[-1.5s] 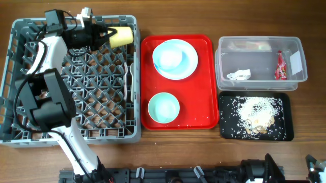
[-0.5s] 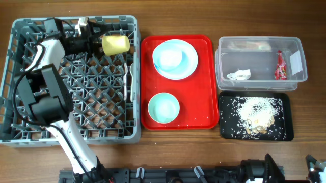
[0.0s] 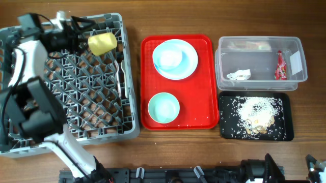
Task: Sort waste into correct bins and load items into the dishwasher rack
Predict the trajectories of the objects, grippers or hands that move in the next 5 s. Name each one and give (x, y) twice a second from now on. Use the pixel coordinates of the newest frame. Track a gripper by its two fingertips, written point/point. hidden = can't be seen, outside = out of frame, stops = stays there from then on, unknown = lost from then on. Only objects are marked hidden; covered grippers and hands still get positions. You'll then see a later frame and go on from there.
yellow cup: (102, 44) (106, 44) (110, 43) (108, 43) (89, 45) (88, 45) (88, 45) (88, 45) (87, 41) (97, 37) (124, 42)
robot's left gripper: (93, 38)/(95, 22) (80, 39)/(90, 22) (114, 23)/(133, 16) (116, 37)/(116, 37) (87, 37)/(87, 37) (66, 46)/(83, 35) (69, 48)/(77, 42) (77, 41)/(83, 38) (83, 40)/(83, 40) (88, 26)/(88, 26) (114, 37)/(114, 37)

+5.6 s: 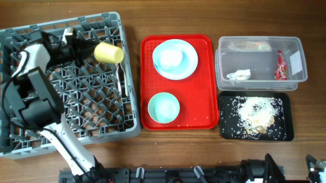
grey dishwasher rack: (63, 84) (63, 84) (63, 84) (63, 84) (63, 84) (63, 84) (63, 84) (63, 84) (65, 84) (70, 84) (71, 84)
white plastic fork: (118, 77) (120, 88) (120, 89) (120, 89) (120, 89) (120, 89) (120, 89) (120, 89) (121, 91) (125, 93) (125, 95)
robot's left gripper: (98, 43)/(98, 43) (93, 44)/(93, 44) (81, 42)/(90, 34) (105, 55)/(106, 55) (102, 55)/(103, 54) (110, 44)/(112, 43) (127, 52)/(132, 51) (125, 62)/(130, 61) (126, 68)/(128, 68) (133, 71)/(135, 71) (133, 76)/(135, 76)

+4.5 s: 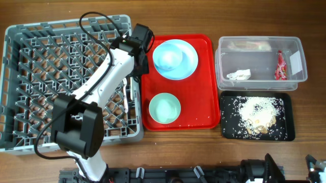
mint green bowl: (165, 108) (165, 108) (165, 108) (165, 108) (165, 108) (165, 108) (164, 108) (154, 95) (132, 72) (106, 54) (85, 41)
robot's left gripper: (134, 71)/(135, 71) (133, 76)/(135, 76) (133, 79)/(135, 79) (133, 78)/(137, 78) (129, 64)/(137, 64) (173, 97)/(182, 99) (176, 111)/(184, 113) (175, 107)/(175, 107) (117, 60)/(117, 60) (88, 34)/(88, 34) (77, 31)/(77, 31)

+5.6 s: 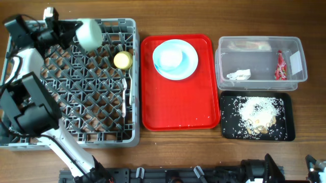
mint green bowl: (89, 34) (91, 38) (93, 44) (91, 53) (88, 56) stops
robot's left gripper: (85, 24)/(85, 24) (86, 24)/(86, 24) (86, 35)/(82, 28) (77, 43)/(65, 26) (76, 51)/(72, 33) (61, 35)/(80, 20) (167, 54)/(182, 56) (174, 59)/(184, 61) (179, 53)/(179, 53) (137, 79)/(138, 79) (157, 57)/(171, 58)

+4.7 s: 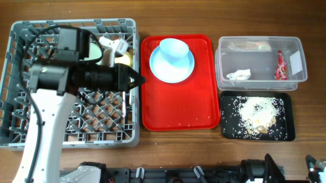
light blue bowl: (174, 51) (162, 64) (177, 68) (178, 72) (178, 72) (178, 72) (178, 72) hidden (169, 80) (152, 93) (126, 100)
robot's left gripper: (140, 80)/(144, 79) (164, 43)/(181, 45) (169, 51)/(182, 52) (168, 54)/(181, 55) (182, 70)/(195, 76) (179, 75)/(186, 79) (177, 73)/(183, 76) (183, 79)/(189, 84) (186, 76)/(186, 76) (159, 90)/(159, 90) (125, 88)/(125, 88)

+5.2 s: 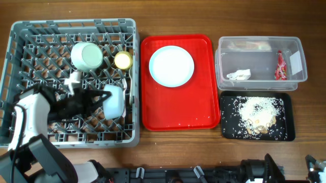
light blue bowl: (114, 102) (105, 102) (103, 104) (101, 106) (97, 106) stops
light blue plate: (172, 66) (172, 66) (172, 66) (172, 66) (172, 66) (172, 66) (172, 66) (166, 64) (140, 56) (114, 47) (110, 47)
robot's left gripper: (112, 94)/(112, 94) (102, 94)/(102, 94) (93, 104)/(96, 92) (66, 95)/(74, 78) (126, 49)/(153, 45) (167, 63)/(190, 63) (177, 76)/(198, 79) (183, 79)/(193, 81) (191, 56)/(191, 56) (114, 36)/(114, 36) (103, 38)/(103, 38)

